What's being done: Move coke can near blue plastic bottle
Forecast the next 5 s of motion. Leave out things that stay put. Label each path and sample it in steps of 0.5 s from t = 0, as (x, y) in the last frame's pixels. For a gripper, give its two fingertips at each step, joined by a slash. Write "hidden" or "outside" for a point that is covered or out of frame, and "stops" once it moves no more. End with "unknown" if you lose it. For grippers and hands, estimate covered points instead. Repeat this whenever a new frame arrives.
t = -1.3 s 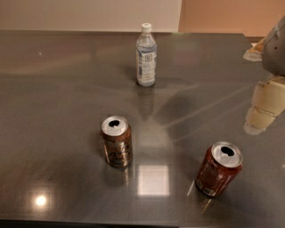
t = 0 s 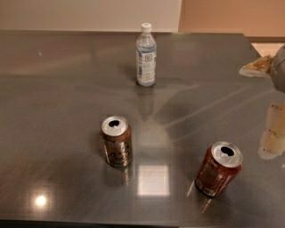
red coke can: (219, 169) (219, 169) (219, 169) (219, 169) (218, 168) (216, 163) (212, 150) (207, 129) (199, 101) (191, 76) (184, 66)
robot gripper: (240, 72)/(262, 157) (227, 91)/(263, 180) (216, 104)/(259, 196) (208, 113)/(253, 206) (206, 128)/(238, 195) (206, 137)/(222, 177) (204, 125)/(217, 162) (201, 105)/(211, 139) (195, 78)/(201, 107) (188, 54)/(190, 80) (183, 46)/(182, 68)

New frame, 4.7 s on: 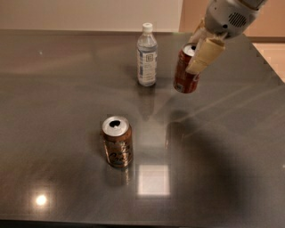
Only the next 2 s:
red coke can: (188, 68) (182, 65) (178, 67) (175, 70) (171, 73)
robot gripper: (186, 46)/(187, 71) (181, 45)/(180, 67) (177, 47)/(176, 68) (174, 51)/(172, 71) (171, 54)/(169, 73)

